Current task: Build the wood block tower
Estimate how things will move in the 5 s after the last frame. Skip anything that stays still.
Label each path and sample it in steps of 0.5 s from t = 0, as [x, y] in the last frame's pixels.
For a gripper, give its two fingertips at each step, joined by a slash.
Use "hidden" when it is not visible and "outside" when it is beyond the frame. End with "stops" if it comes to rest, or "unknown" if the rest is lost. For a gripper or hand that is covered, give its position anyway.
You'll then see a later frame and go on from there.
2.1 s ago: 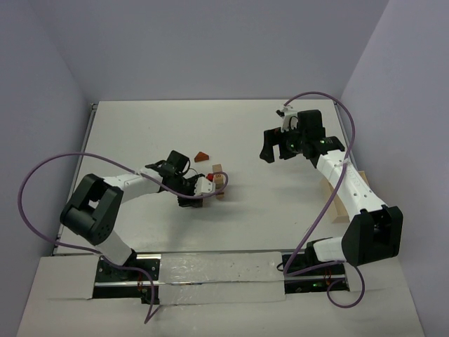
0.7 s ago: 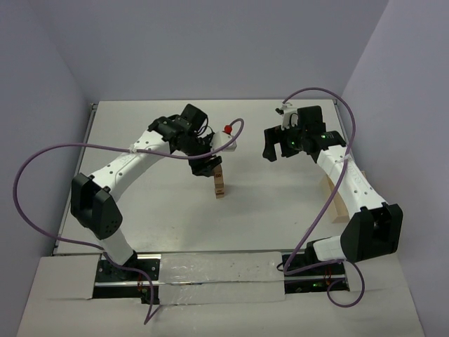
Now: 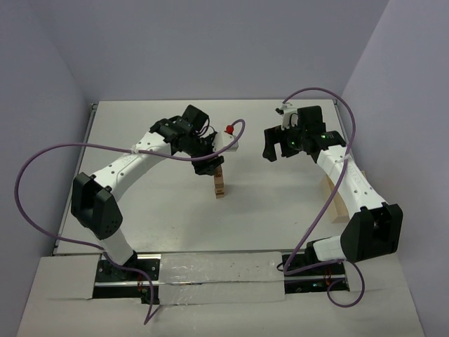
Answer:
robot's left gripper: [211, 160]/[214, 174] [213, 160]/[215, 175] [215, 164]/[216, 178] [217, 163]/[218, 177] [217, 161]/[218, 180] [212, 151]/[214, 174] [167, 135]/[179, 153] [181, 143]/[187, 159] [195, 147]/[200, 162] [201, 149]/[204, 162] [203, 153]/[204, 160]

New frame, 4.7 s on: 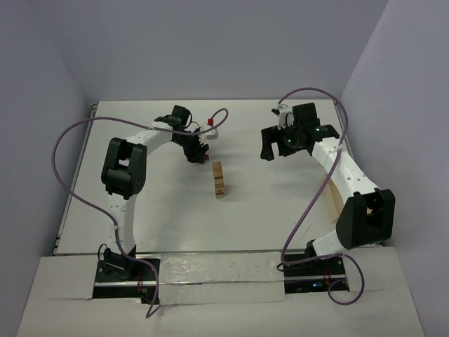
red-brown triangular block: [201, 157] [201, 157] [189, 147] [181, 141] [196, 166] [199, 167] hidden hidden [201, 168] [211, 159] [230, 152]
robot's left gripper: [202, 152]/[204, 162] [202, 154]/[204, 159] [188, 131]/[190, 137] [179, 137]/[179, 145] [196, 160]/[194, 168] [198, 160]/[197, 168] [198, 159]/[197, 167] [199, 162]/[198, 170] [198, 162]/[197, 171] [168, 143]/[182, 170] [126, 137]/[154, 144]
robot's right gripper: [262, 156]/[281, 150] [262, 156]/[281, 150] [260, 147]/[280, 141] [242, 139]/[256, 134] [205, 159]/[218, 148] [194, 164]/[207, 154] [192, 170]/[200, 162] [193, 169]/[199, 163] [194, 168]/[198, 165] [214, 156]/[220, 153] [229, 153]/[238, 152]

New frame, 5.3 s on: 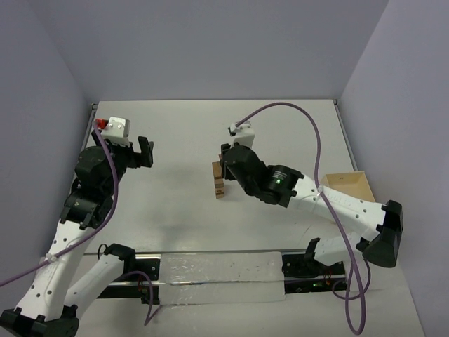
robot's right gripper: [222, 160]/[231, 158] [218, 163]/[227, 163] [214, 166]/[223, 165] [213, 167]/[221, 166] [211, 167]/[220, 166] [212, 167]/[220, 165] [214, 166]/[222, 164] [215, 164]/[224, 163] [214, 166]/[223, 164] [214, 167]/[222, 165] [210, 168]/[226, 165]

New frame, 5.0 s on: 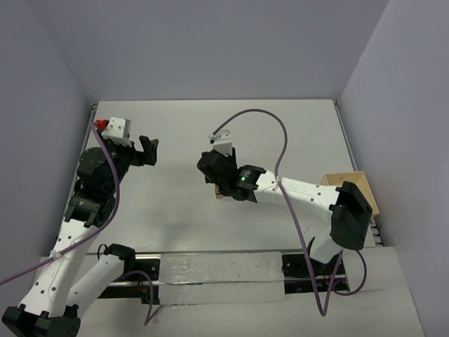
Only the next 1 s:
robot's left gripper: [129, 134]/[156, 139] [135, 136]/[161, 142] [147, 138]/[170, 145]
robot's right gripper: [210, 168]/[225, 165] [202, 171]/[227, 164] [233, 141]/[258, 133]

